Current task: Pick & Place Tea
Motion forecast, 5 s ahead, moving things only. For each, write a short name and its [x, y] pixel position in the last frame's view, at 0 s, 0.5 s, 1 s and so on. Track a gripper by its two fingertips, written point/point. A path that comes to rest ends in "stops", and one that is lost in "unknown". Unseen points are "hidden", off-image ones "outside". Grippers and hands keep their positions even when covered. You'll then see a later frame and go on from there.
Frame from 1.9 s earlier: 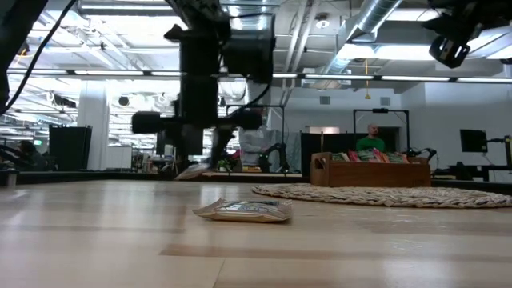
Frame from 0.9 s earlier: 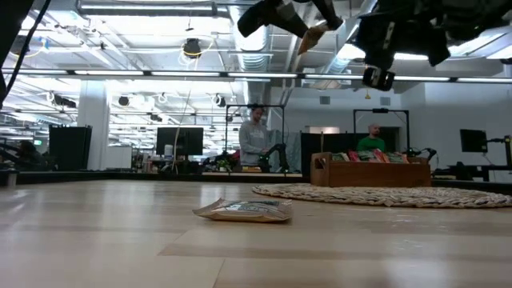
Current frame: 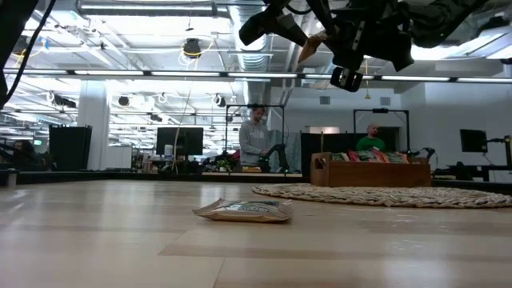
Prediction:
tan tea packet: [313, 46] [313, 48] [315, 46] [322, 44] [324, 79] [345, 102] [345, 124] [339, 138] [336, 146] [339, 149] [340, 152]
robot's left gripper: [316, 50]/[334, 36] [315, 53]/[332, 40] [316, 53]/[333, 40] [322, 48]/[341, 31] [277, 76]/[303, 63] [202, 82]/[233, 84] [170, 82]/[205, 89] [185, 101]/[216, 90] [201, 126]/[228, 106] stops
robot's right gripper: [332, 13]/[325, 39] [328, 22]/[324, 37] [324, 35]/[324, 36] [325, 47]/[325, 47] [332, 72]/[332, 72] [353, 85]/[353, 85] [348, 109]/[348, 109] [347, 128]/[347, 128] [337, 135]/[337, 135] stops

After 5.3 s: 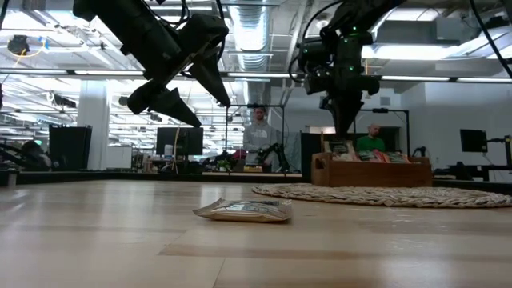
robot's left gripper: [204, 125]/[230, 104] [204, 125]/[230, 104] [203, 126]/[231, 103] [247, 75]/[265, 23] [239, 129]/[289, 89] [246, 155]/[302, 114] [255, 124]/[302, 89] [217, 144]/[289, 132] [223, 143]/[301, 129] [240, 139]/[321, 119] [229, 140]/[315, 120]
robot's right gripper: [341, 136]/[340, 136] [348, 127]/[344, 128] [385, 64]/[380, 71] [421, 43]/[414, 55] [448, 1]/[437, 14] outside/[464, 3] outside/[467, 13] stops

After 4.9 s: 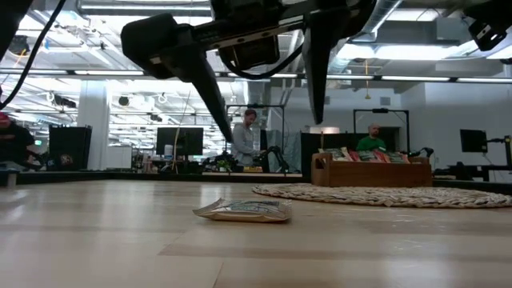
tan tea packet: [244, 210] [242, 208] [240, 205] [235, 203] [230, 201] [235, 195] [241, 188] [246, 182] [266, 119] [273, 66] [286, 28]
robot's left gripper: [235, 140]/[318, 119] [199, 144]/[301, 128] [206, 210]/[318, 201] [201, 231]/[308, 228] [208, 237]/[273, 239] [215, 236]/[271, 237] [229, 211]/[275, 210] [241, 210]/[261, 209] [272, 147]/[275, 147] [269, 88]/[270, 88] [288, 40]/[288, 40]
robot's right gripper: outside/[467, 12] outside/[467, 12] outside/[466, 12] outside/[466, 12] outside/[465, 10] outside/[461, 14] outside/[457, 2] outside/[457, 3] outside/[445, 15] outside/[419, 16] outside

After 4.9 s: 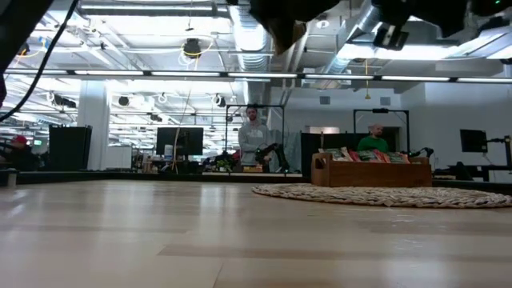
robot's left gripper: [285, 49]/[285, 49] [302, 22]/[302, 22] [301, 33]/[302, 33] [301, 28]/[301, 29] [303, 27]/[303, 28] [304, 25]/[305, 26] [305, 24]/[305, 25] [306, 24]/[306, 24] [306, 23]/[306, 24] [301, 18]/[308, 26] outside/[308, 13]
robot's right gripper: outside outside/[335, 15] outside/[327, 16] outside/[323, 19] [326, 1]/[322, 15] [321, 10]/[319, 21] [314, 17]/[314, 20] [316, 12]/[316, 12] [318, 6]/[318, 6] [319, 1]/[319, 2] [321, 21]/[321, 21]

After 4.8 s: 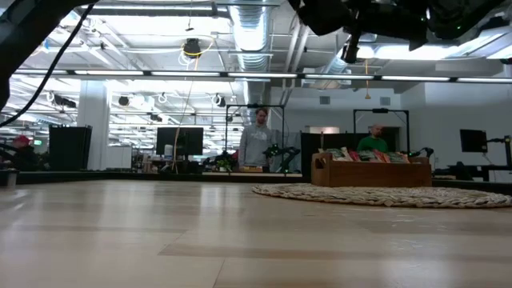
tan tea packet: hidden [336, 48] [364, 88] [348, 107] [347, 129] [343, 130] [342, 133] [342, 140] [342, 147] [340, 147] [338, 148]
robot's left gripper: [296, 9]/[306, 22] outside [240, 44]/[256, 47] [202, 93]/[216, 101] [183, 70]/[188, 71] [160, 69]/[164, 69] [150, 60]/[154, 60] [152, 65]/[156, 65] [155, 64]/[159, 64] [160, 63]/[164, 63] [162, 62]/[166, 62]
robot's right gripper: [319, 7]/[319, 7] [331, 44]/[331, 44] [356, 70]/[356, 70] [343, 98]/[343, 98] [346, 122]/[346, 122] [337, 121]/[337, 121] [341, 121]/[341, 121] [343, 136]/[343, 136] [343, 139]/[343, 139] [344, 138]/[344, 138] [336, 140]/[336, 140]

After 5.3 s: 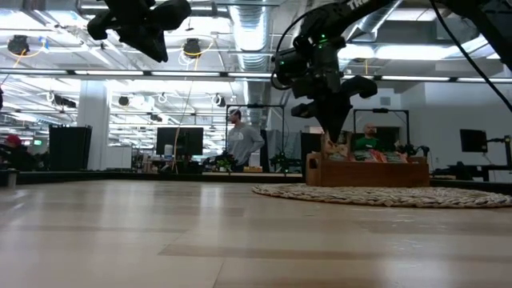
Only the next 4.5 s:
tan tea packet: [337, 149] [334, 154] [331, 158] [331, 159] stops
robot's left gripper: [162, 62]/[166, 62] [163, 61]/[167, 61] [164, 63]/[167, 63] [167, 63]/[171, 63] [169, 62]/[173, 62] [170, 62]/[174, 62] [171, 63]/[174, 62] [162, 23]/[165, 20] [177, 45]/[178, 40] [178, 61]/[179, 56]
robot's right gripper: [335, 140]/[333, 141] [334, 142]/[328, 142] [334, 95]/[330, 96] [326, 119]/[325, 120] [334, 143]/[333, 144] [341, 167]/[340, 168] [345, 128]/[344, 129] outside [433, 10]/[430, 14] [419, 26]/[415, 31]

